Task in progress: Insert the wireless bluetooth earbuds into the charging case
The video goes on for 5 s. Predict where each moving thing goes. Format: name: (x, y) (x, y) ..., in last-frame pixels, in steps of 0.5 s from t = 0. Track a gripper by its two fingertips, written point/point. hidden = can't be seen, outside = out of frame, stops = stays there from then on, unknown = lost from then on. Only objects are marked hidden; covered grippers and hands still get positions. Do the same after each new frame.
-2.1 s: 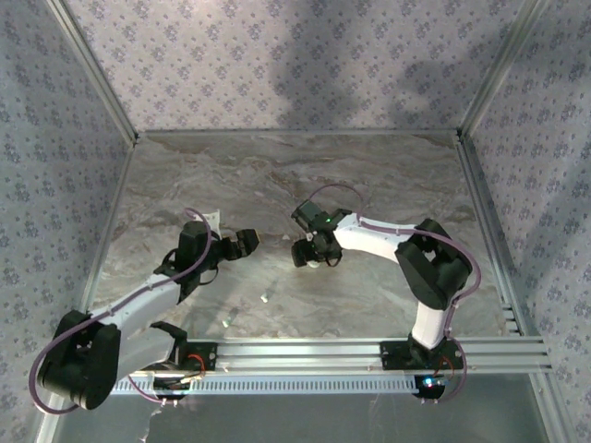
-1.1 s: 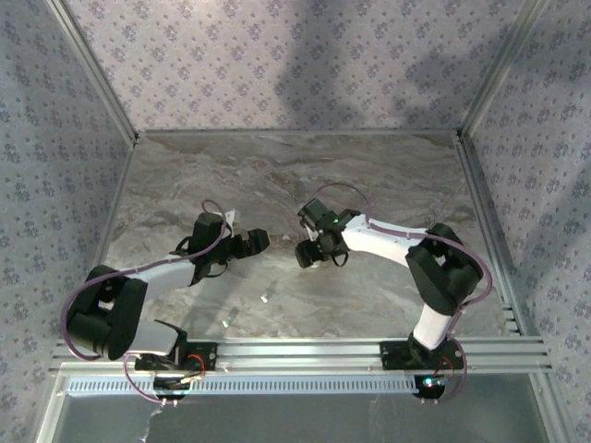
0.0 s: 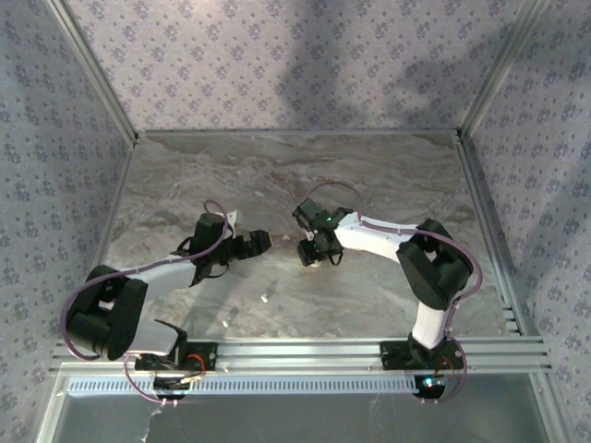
mint green charging case: (314, 259) (314, 259) (314, 259) (314, 259) (315, 258) (313, 256) (306, 250) (302, 249) stops
robot's left gripper: (248, 246)/(269, 239) (248, 246)/(269, 239) (248, 245)/(270, 239) (249, 245)/(271, 239) (250, 245)/(272, 239) (269, 246)/(281, 243) (280, 248)/(288, 246) stops
robot's right gripper: (308, 257)/(324, 251) (308, 257)/(322, 251) (307, 256)/(321, 251) (308, 258)/(323, 253) (309, 257)/(322, 253) (309, 252)/(321, 252) (300, 244)/(311, 247) (296, 243)/(305, 246) stops

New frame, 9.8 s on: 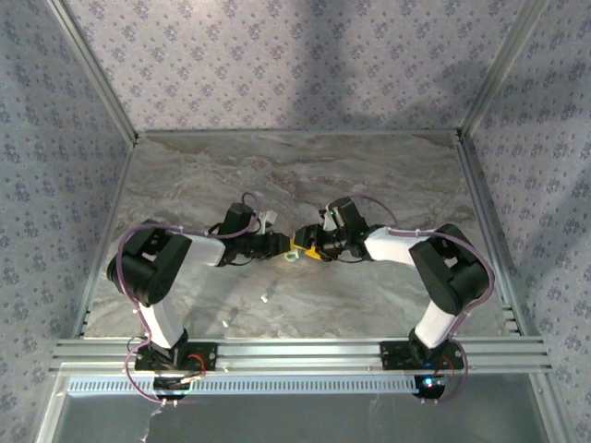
robot's left gripper: (289, 250)/(294, 247) (289, 249)/(297, 246) (285, 248)/(294, 245) (257, 241)/(274, 234) (256, 241)/(273, 233) (256, 241)/(273, 233) (256, 241)/(273, 233) (256, 241)/(274, 234) (256, 241)/(274, 234) (245, 233)/(264, 229) (233, 238)/(253, 229)
robot's right gripper: (293, 244)/(305, 251) (295, 242)/(309, 250) (298, 247)/(314, 253) (289, 257)/(314, 257) (294, 261)/(320, 257) (305, 258)/(332, 253) (314, 253)/(341, 249) (310, 244)/(336, 240) (307, 242)/(333, 238) (306, 247)/(332, 243) (280, 287)/(304, 275)

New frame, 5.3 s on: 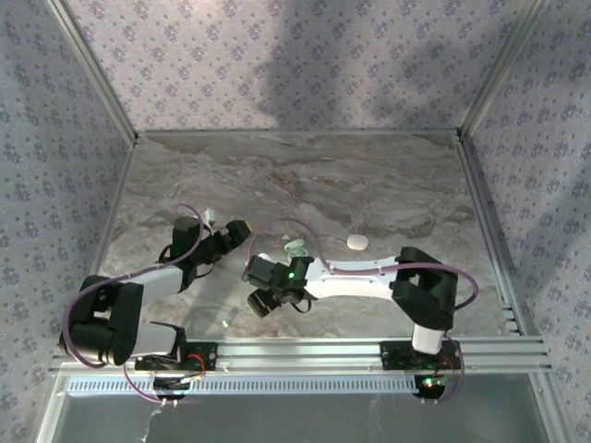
robot's left gripper: (233, 241)/(249, 228) (234, 240)/(250, 227) (234, 240)/(250, 226) (234, 240)/(250, 226) (234, 240)/(250, 226) (225, 234)/(242, 224) (209, 232)/(229, 224) (209, 239)/(229, 228) (209, 238)/(229, 227) (208, 238)/(227, 226) (203, 239)/(218, 224)
robot's right gripper: (260, 303)/(282, 285) (256, 308)/(277, 289) (265, 304)/(285, 287) (270, 296)/(291, 282) (279, 289)/(300, 276) (273, 287)/(292, 272) (264, 299)/(274, 283) (266, 295)/(275, 277) (267, 286)/(277, 268) (266, 283)/(277, 267) (262, 288)/(271, 275)

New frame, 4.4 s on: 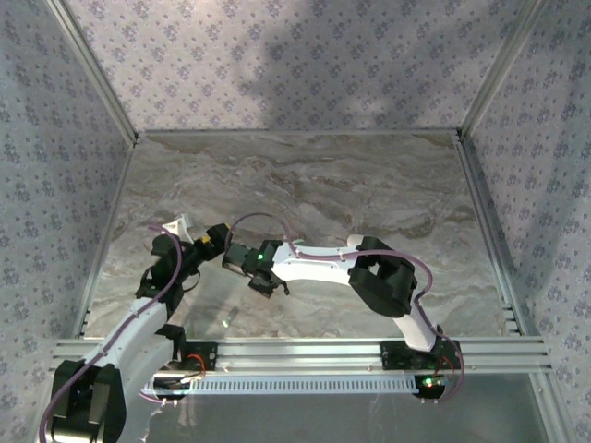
robot's left gripper: (209, 238)/(228, 227) (205, 239)/(222, 225) (198, 241)/(211, 224) (197, 241)/(210, 224) (198, 241)/(210, 224) (198, 241)/(211, 224) (203, 239)/(216, 224) (212, 240)/(228, 228) stops
robot's right gripper: (267, 284)/(277, 267) (262, 286)/(271, 273) (262, 287)/(269, 277) (264, 288)/(271, 278) (264, 289)/(271, 279) (265, 287)/(270, 281) (276, 281)/(281, 276) (291, 265)/(300, 259) (273, 278)/(289, 267) (270, 282)/(288, 273) (267, 290)/(284, 281)

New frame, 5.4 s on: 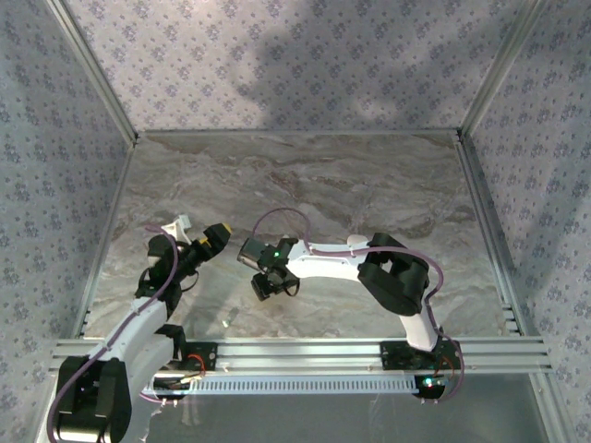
robot's left gripper: (211, 239)/(227, 227) (212, 240)/(229, 228) (216, 239)/(234, 228) (217, 239)/(235, 229) (217, 239)/(235, 229) (217, 239)/(235, 229) (217, 239)/(235, 229) (217, 239)/(235, 229) (234, 237)/(254, 233) (270, 241)/(290, 256) (252, 232)/(274, 237)
robot's right gripper: (264, 292)/(282, 283) (275, 282)/(287, 278) (284, 271)/(293, 270) (280, 270)/(288, 270) (280, 274)/(288, 274) (279, 274)/(287, 274) (279, 273)/(285, 273) (279, 273)/(283, 273) (291, 256)/(296, 255) (331, 242)/(336, 242) (324, 247)/(329, 247)

